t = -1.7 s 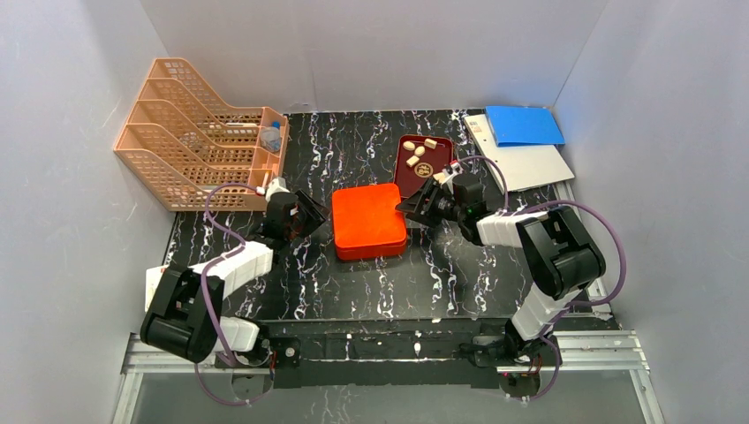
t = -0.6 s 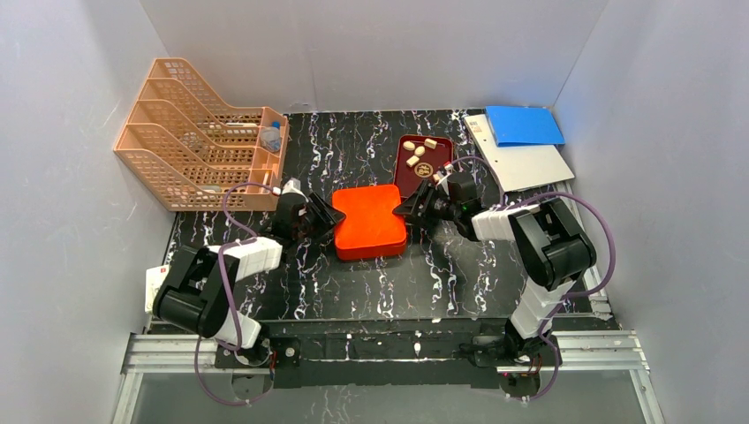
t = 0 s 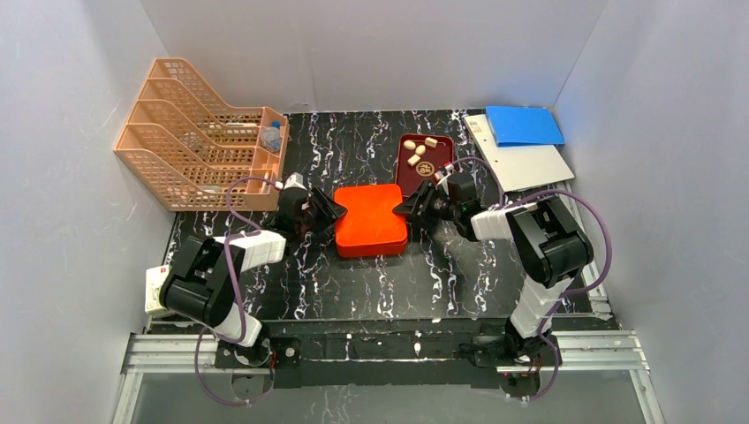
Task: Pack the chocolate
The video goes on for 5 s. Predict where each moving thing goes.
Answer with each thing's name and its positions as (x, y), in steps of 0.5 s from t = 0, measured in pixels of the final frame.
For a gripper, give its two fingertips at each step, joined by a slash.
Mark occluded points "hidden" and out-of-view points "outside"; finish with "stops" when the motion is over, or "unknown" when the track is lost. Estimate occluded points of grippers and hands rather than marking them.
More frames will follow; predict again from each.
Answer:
robot's left gripper: (339, 216)/(347, 209) (338, 211)/(346, 204) (335, 206)/(341, 200) (336, 205)/(341, 200) (338, 209)/(346, 201) (342, 216)/(353, 206) (336, 218)/(347, 208) (329, 216)/(340, 206) (331, 223)/(342, 213) (336, 231)/(349, 220) (335, 235)/(349, 224)
robot's right gripper: (394, 209)/(403, 217) (392, 210)/(401, 218) (387, 210)/(396, 217) (388, 212)/(398, 219) (386, 218)/(399, 226) (387, 231)/(402, 239) (381, 231)/(395, 238) (376, 220)/(391, 228) (379, 214)/(395, 221) (381, 213)/(401, 220) (384, 209)/(404, 216)

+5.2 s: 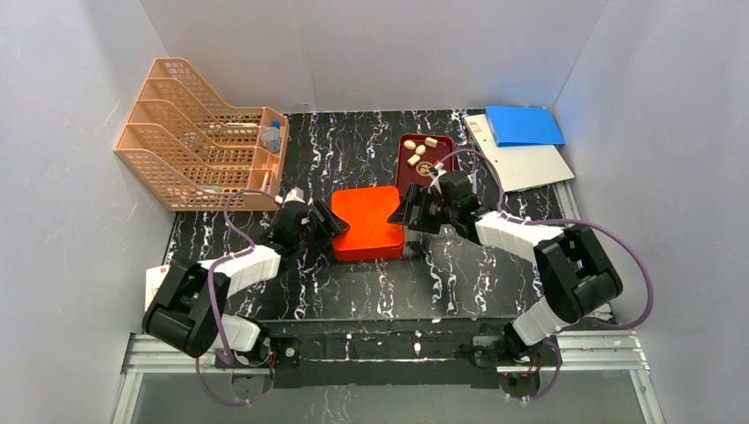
orange square box with lid: (367, 224) (367, 224) (366, 223) (365, 222) (359, 218) (355, 216) (355, 216) (355, 216) (356, 216) (362, 221) (368, 229)
robot's left gripper: (334, 236)/(348, 224) (334, 237)/(348, 225) (334, 237)/(348, 225) (335, 231)/(346, 221) (330, 223)/(339, 214) (325, 220)/(333, 212) (325, 219)/(332, 212) (325, 220)/(332, 212) (325, 220)/(332, 212) (331, 224)/(343, 215) (337, 233)/(350, 224)
robot's right gripper: (389, 218)/(409, 225) (391, 223)/(411, 231) (393, 234)/(411, 242) (391, 232)/(400, 237) (388, 230)/(393, 233) (382, 231)/(387, 234) (382, 230)/(387, 234) (383, 231)/(387, 235) (383, 230)/(388, 234) (381, 233)/(394, 242) (386, 244)/(401, 252)

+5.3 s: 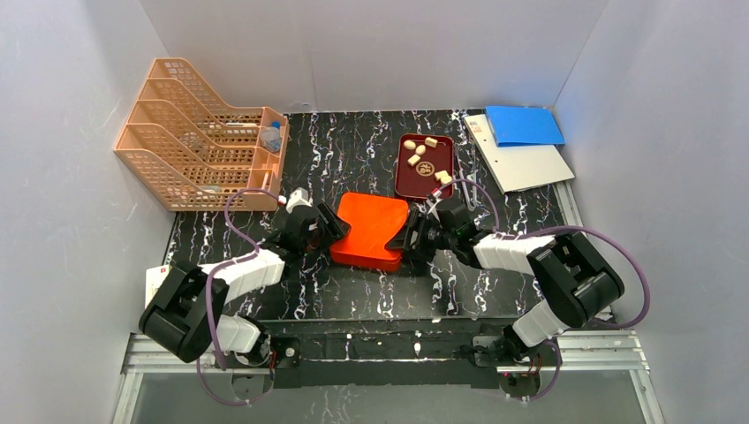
orange square box with lid: (370, 232) (364, 229) (359, 223) (358, 216) (359, 213) stops
robot's left gripper: (338, 235)/(351, 226) (333, 244)/(345, 235) (335, 250)/(347, 241) (345, 252)/(356, 242) (357, 255)/(368, 245) (354, 243)/(367, 235) (343, 243)/(359, 233) (318, 242)/(340, 229) (306, 237)/(326, 220) (308, 223)/(326, 206) (309, 221)/(327, 204)
robot's right gripper: (387, 246)/(402, 254) (382, 241)/(398, 248) (379, 220)/(396, 227) (377, 202)/(393, 209) (381, 193)/(397, 200) (397, 171)/(414, 179) (403, 169)/(421, 177) (409, 198)/(428, 209) (402, 192)/(421, 204) (394, 189)/(413, 201) (384, 200)/(405, 210)

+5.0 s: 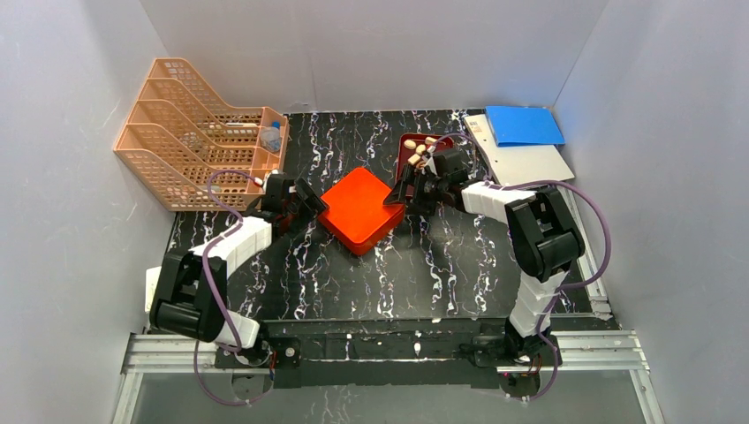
orange square box with lid: (360, 211) (360, 211) (360, 211) (360, 211) (360, 210) (360, 208) (362, 204) (366, 198) stops
robot's left gripper: (309, 222)/(327, 204) (314, 218)/(332, 201) (316, 216)/(333, 200) (317, 216)/(333, 200) (319, 215)/(332, 203) (328, 220)/(341, 208) (338, 225)/(351, 214) (361, 228)/(374, 218) (377, 237)/(390, 228) (382, 239)/(395, 231) (375, 252)/(392, 247)
robot's right gripper: (385, 200)/(405, 209) (384, 203)/(404, 212) (386, 202)/(402, 210) (390, 202)/(404, 209) (392, 201)/(402, 210) (392, 201)/(403, 210) (392, 196)/(403, 204) (397, 184)/(408, 189) (397, 178)/(407, 183) stops

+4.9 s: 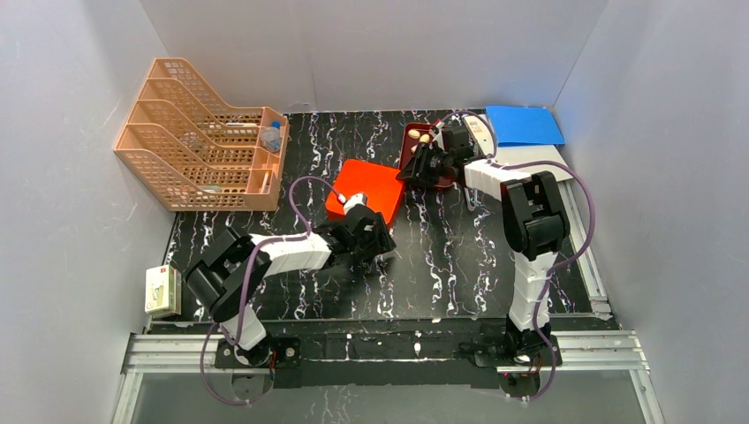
robot's left gripper: (379, 249)/(395, 243) (353, 234)/(373, 228) (329, 226)/(354, 219) (299, 212)/(323, 200) (309, 204)/(331, 193) (318, 200)/(338, 190) (329, 194)/(347, 185) (336, 205)/(353, 197) (343, 213)/(360, 205) stops
robot's right gripper: (399, 177)/(408, 182) (404, 177)/(412, 180) (411, 178)/(428, 184) (413, 180)/(431, 186) (399, 187)/(417, 193) (394, 188)/(412, 194) (390, 188)/(407, 194) (390, 183)/(401, 188) (389, 179)/(401, 183) stops

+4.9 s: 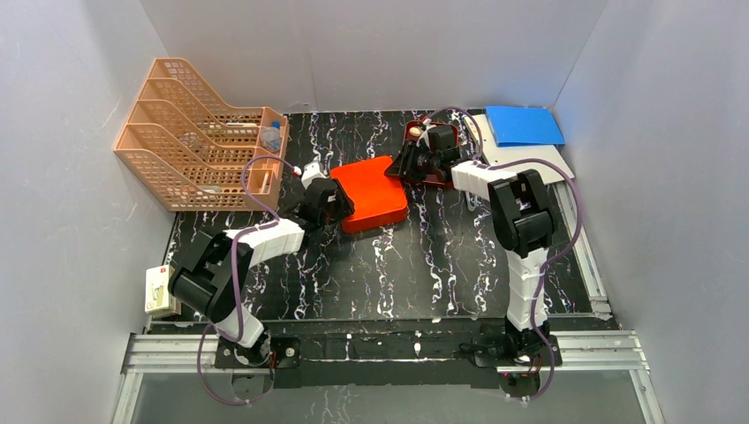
robot's left gripper: (343, 208)/(354, 202) (342, 212)/(359, 204) (339, 209)/(356, 202) (337, 207)/(355, 200) (334, 207)/(354, 200) (327, 206)/(347, 198) (324, 205)/(346, 197) (323, 194)/(344, 186) (297, 181)/(323, 169) (270, 195)/(302, 181) (259, 192)/(294, 181)
robot's right gripper: (386, 175)/(395, 179) (384, 178)/(397, 183) (388, 191)/(400, 196) (388, 201)/(401, 206) (384, 205)/(401, 211) (389, 203)/(407, 208) (390, 192)/(410, 197) (391, 187)/(411, 191) (400, 175)/(422, 175) (414, 165)/(444, 159) (432, 174)/(465, 170)

